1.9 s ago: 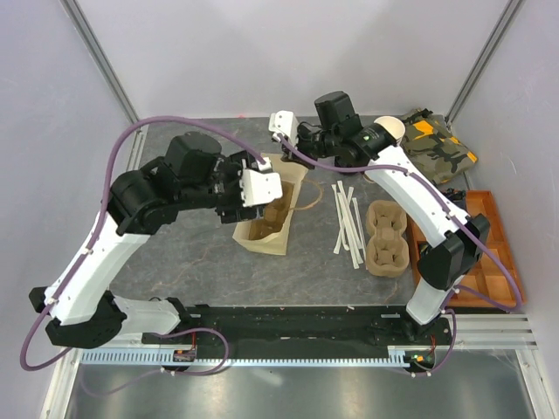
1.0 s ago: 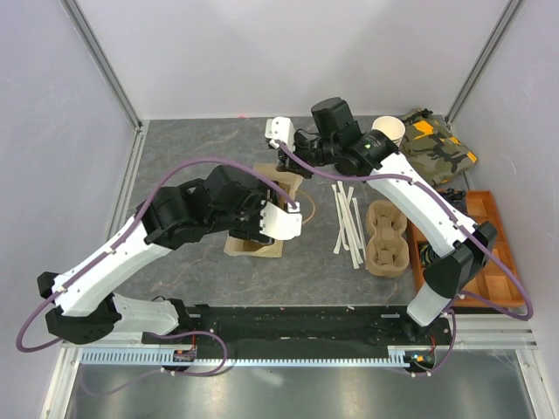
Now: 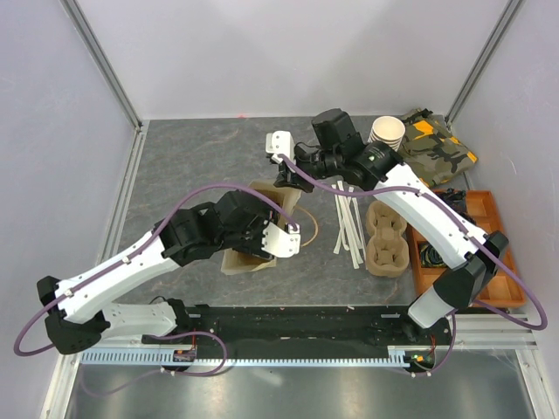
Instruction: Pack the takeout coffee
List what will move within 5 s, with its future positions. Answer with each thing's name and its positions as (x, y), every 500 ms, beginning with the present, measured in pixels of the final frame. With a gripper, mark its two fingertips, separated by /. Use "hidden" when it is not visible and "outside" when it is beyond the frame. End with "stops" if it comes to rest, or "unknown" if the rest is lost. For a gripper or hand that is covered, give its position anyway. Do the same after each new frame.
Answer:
tan paper bag: (260, 228) (261, 234) (257, 240) (252, 244) (255, 242) (254, 242) (253, 243) (253, 247) (255, 249) stops
brown pulp cup carrier: (257, 237) (257, 240) (252, 244) (246, 247) (247, 249) (247, 250) (249, 253) (251, 255) stops
robot's left gripper: (262, 206)/(260, 234) (267, 209)/(264, 236) (259, 212)/(257, 239) (258, 216)/(256, 242) (260, 216)/(257, 242) (259, 215)/(255, 240) (261, 209)/(257, 236) (263, 216)/(259, 242) stops
robot's right gripper: (275, 184)/(275, 184) (275, 192)/(275, 192) (275, 200)/(275, 200) (273, 204)/(273, 204) (275, 208)/(275, 208) (275, 206)/(275, 206) (275, 201)/(275, 201) (275, 201)/(275, 201) stops

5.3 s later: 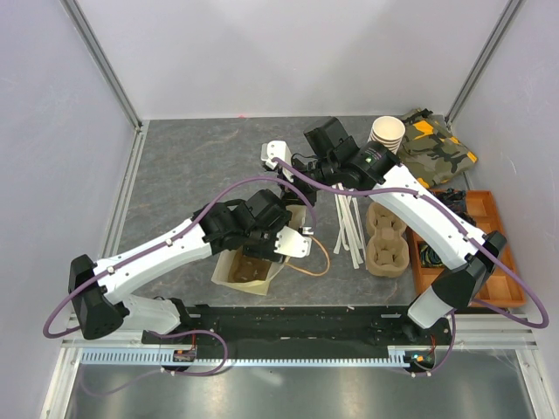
tan paper bag: (258, 250) (259, 250) (259, 247) (257, 242) (255, 235) (257, 229) stops
brown pulp cup carrier: (255, 256) (255, 256) (257, 250) (257, 241) (257, 234) (259, 227) stops
robot's left gripper: (267, 220)/(263, 246) (268, 220)/(264, 246) (267, 219)/(264, 245) (264, 216)/(262, 241) (268, 212)/(266, 236) (270, 206)/(268, 230) (271, 203)/(268, 227) (269, 202)/(266, 226) (266, 200)/(264, 228) stops
robot's right gripper: (279, 203)/(279, 203) (279, 203)/(279, 203) (282, 202)/(282, 202) (279, 194)/(279, 194) (279, 190)/(279, 190) (280, 183)/(280, 183) (281, 181)/(281, 181) (282, 181)/(282, 181) (281, 185)/(281, 185) stops

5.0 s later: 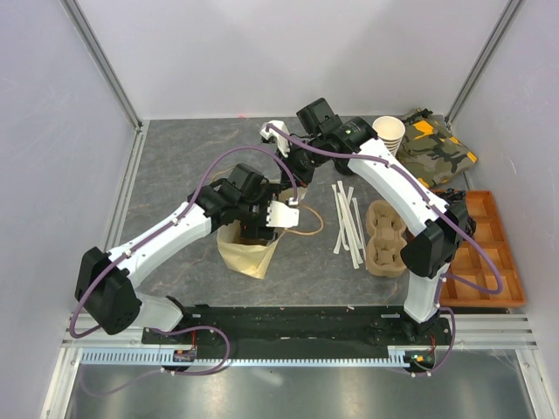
tan paper bag: (257, 229) (257, 229) (257, 229) (255, 228) (254, 228) (253, 227) (252, 223) stops
robot's left gripper: (266, 199)/(263, 230) (268, 197)/(265, 228) (269, 197)/(265, 229) (272, 181)/(271, 216) (269, 160)/(275, 197) (263, 140)/(277, 177) (246, 122)/(268, 155) (231, 114)/(258, 142) (199, 104)/(230, 117) (170, 131)/(197, 126) (175, 160)/(200, 150)
robot's right gripper: (281, 187)/(281, 187) (282, 187)/(282, 187) (282, 187)/(282, 187) (282, 186)/(282, 186) (282, 186)/(282, 186) (281, 185)/(281, 184) (278, 186)/(282, 176) (271, 180)/(280, 162) (266, 146)/(283, 127) (322, 152)/(346, 136) (348, 200)/(359, 195)

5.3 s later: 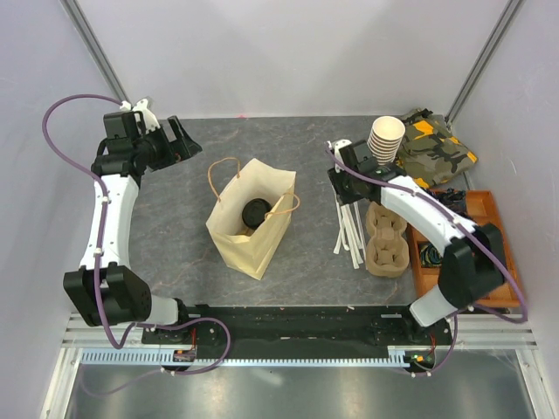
robot's left gripper: (175, 158)/(200, 148) (177, 160)/(201, 150) (179, 163)/(202, 153) (180, 163)/(203, 153) (182, 164)/(205, 154) (185, 166)/(207, 155) (185, 165)/(208, 155) (187, 165)/(210, 155) (187, 161)/(210, 153) stops
robot's right gripper: (339, 199)/(347, 195) (331, 208)/(337, 206) (333, 207)/(339, 205) (337, 207)/(344, 205) (340, 206)/(347, 205) (345, 201)/(351, 200) (351, 205)/(351, 205) (347, 188)/(347, 188) (341, 191)/(341, 191) (338, 193)/(342, 192) (328, 194)/(335, 191)

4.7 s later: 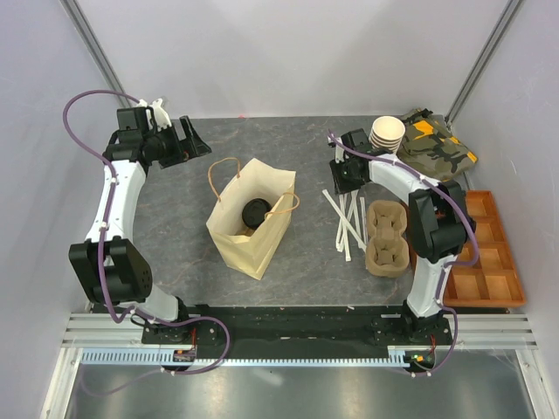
white wrapped straw: (344, 220) (344, 220) (344, 220) (343, 219) (338, 177) (324, 108) (286, 101) (266, 116) (267, 121) (266, 129) (265, 133)
robot's left gripper: (187, 158)/(209, 150) (187, 158)/(209, 150) (187, 158)/(209, 150) (187, 160)/(210, 152) (187, 158)/(210, 151) (181, 139)/(205, 132) (199, 71)/(215, 83) (254, 66)/(264, 79) (266, 70)/(274, 80) (273, 77)/(275, 79) (272, 82)/(278, 89)
robot's right gripper: (337, 194)/(341, 192) (327, 196)/(335, 192) (327, 202)/(334, 198) (327, 200)/(327, 200) (326, 156)/(326, 156) (333, 67)/(333, 67) (291, 68)/(291, 68) (269, 83)/(269, 83) (271, 90)/(271, 90) (267, 95)/(267, 95) (267, 99)/(267, 99)

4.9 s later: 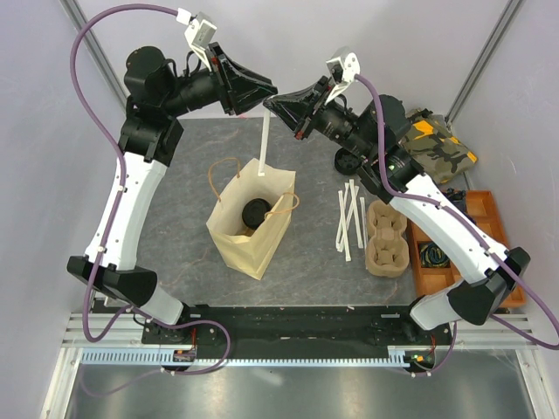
white wrapped straw: (265, 134) (267, 132) (268, 131) (268, 131) (267, 136) (255, 159) (243, 194) (238, 212) (256, 211) (261, 218) (261, 218)
robot's left gripper: (272, 81)/(278, 89) (266, 82)/(274, 92) (272, 90)/(276, 97) (274, 92)/(275, 94) (275, 95)/(275, 95) (270, 117)/(270, 117) (261, 161)/(261, 161) (253, 181)/(253, 181) (251, 176)/(256, 179) (251, 164)/(262, 173) (224, 106)/(252, 123)
robot's right gripper: (267, 98)/(267, 98) (268, 98)/(268, 98) (268, 99)/(268, 99) (267, 101)/(267, 101) (261, 108)/(273, 96) (267, 109)/(293, 84) (280, 105)/(310, 80) (282, 111)/(312, 85) (282, 114)/(311, 88) (282, 114)/(311, 89) (290, 104)/(322, 88)

